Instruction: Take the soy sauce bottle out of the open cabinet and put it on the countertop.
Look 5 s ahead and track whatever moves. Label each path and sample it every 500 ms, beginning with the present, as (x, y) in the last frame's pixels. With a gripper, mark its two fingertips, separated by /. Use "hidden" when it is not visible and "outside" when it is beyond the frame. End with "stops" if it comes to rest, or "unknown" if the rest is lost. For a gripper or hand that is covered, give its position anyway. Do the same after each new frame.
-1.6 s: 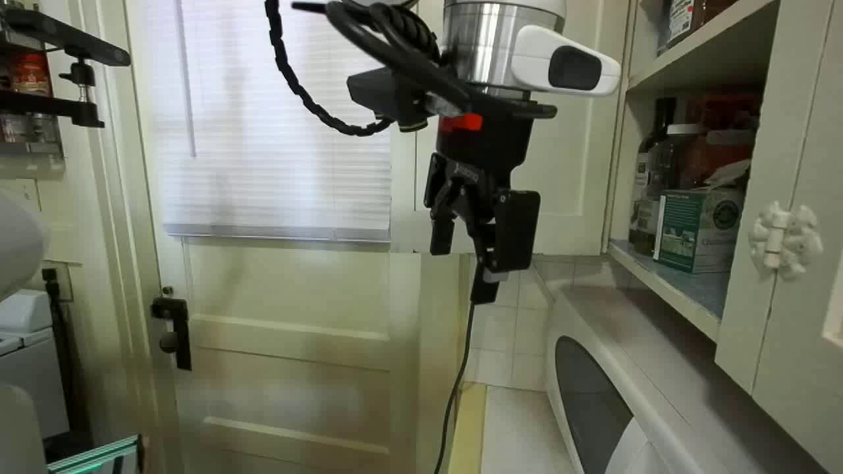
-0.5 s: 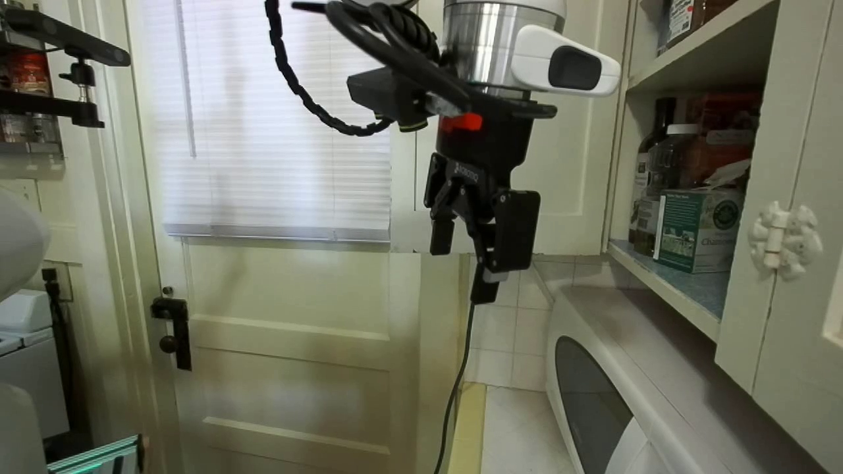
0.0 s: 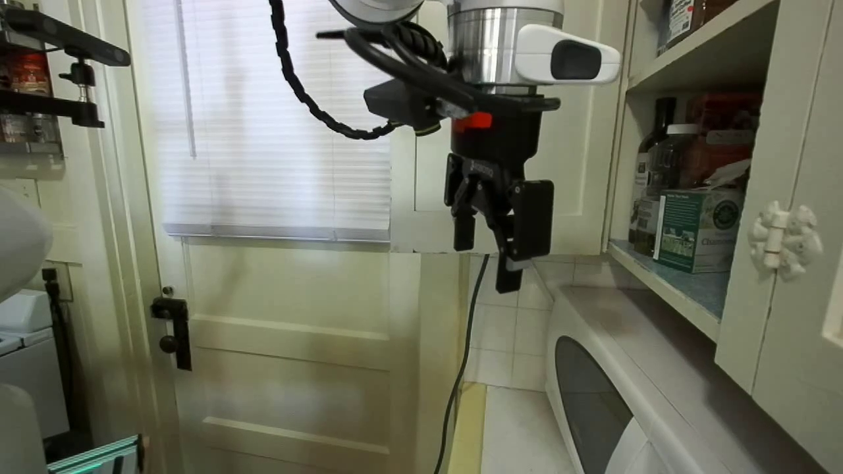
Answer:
gripper: (506, 291)/(464, 253) (549, 266)/(511, 239) (614, 247)/(574, 223) (677, 223)/(630, 201) (702, 161)/(652, 154) (713, 143)/(663, 141) (758, 169)/(701, 166) (763, 153)/(706, 151) (803, 145)/(742, 143) outside/(778, 148) outside/(786, 156)

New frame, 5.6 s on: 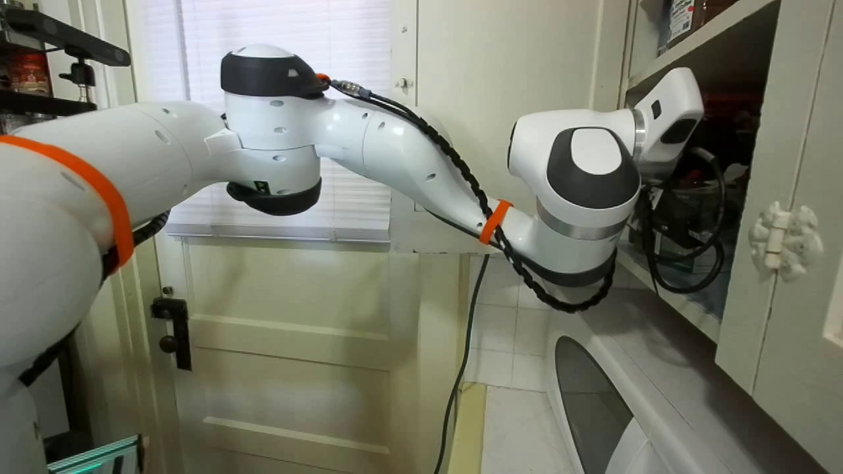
soy sauce bottle with red cap: hidden hidden hidden hidden hidden hidden (746, 213) (722, 209) (694, 205) (652, 213) (601, 224)
gripper: outside/(802, 157) outside/(816, 163) outside/(835, 167) outside outside/(830, 157) outside/(824, 147) (811, 151)/(788, 152) (792, 136)/(770, 137) (757, 139)/(736, 140) (713, 153)/(692, 154) (654, 176)/(633, 173)

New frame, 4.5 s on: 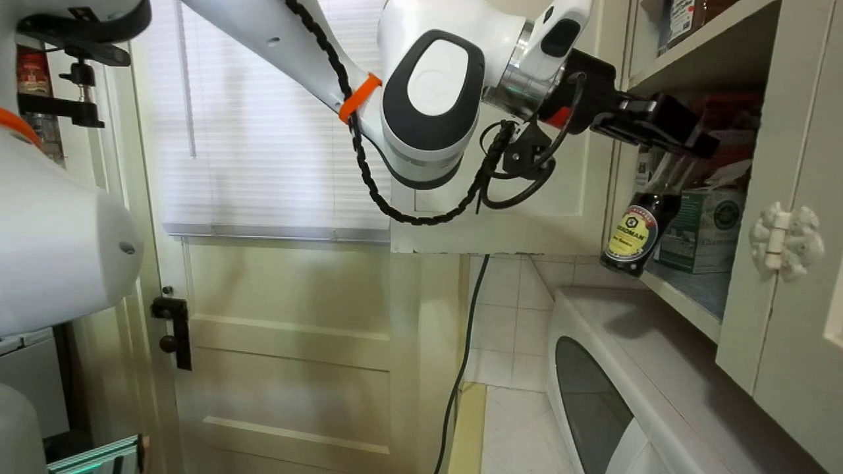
soy sauce bottle with red cap: (649, 213) (598, 224) (570, 237) (544, 256) (519, 289) (511, 310) (508, 323) (512, 341) (513, 361) (503, 390) (505, 397)
gripper: (710, 154)/(689, 155) (648, 177)/(628, 174) (588, 202)/(571, 197) (578, 207)/(561, 202) (545, 231)/(527, 223) (546, 260)/(528, 251) (540, 272)/(522, 263) (543, 272)/(525, 266) (538, 311)/(519, 304) (527, 336)/(509, 328) (528, 346)/(510, 338)

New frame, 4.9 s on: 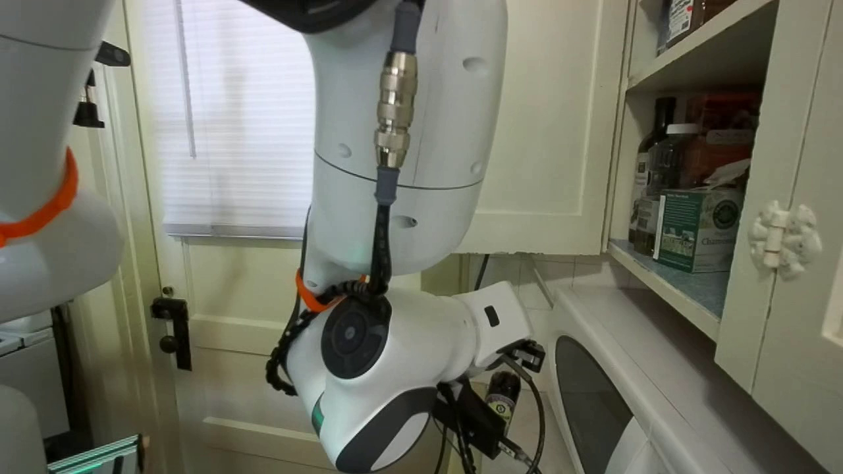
soy sauce bottle with red cap: (504, 395) (512, 412) (518, 427) hidden hidden hidden hidden (510, 437) stops
gripper: (528, 343)/(510, 335) (535, 358)/(516, 350) (538, 373)/(519, 366) (533, 382)/(515, 374) (535, 377)/(517, 370) (542, 376)/(509, 364) (544, 379)/(497, 361) (548, 368)/(500, 349) (560, 360)/(511, 342) (530, 354)/(485, 336) (513, 331)/(474, 316)

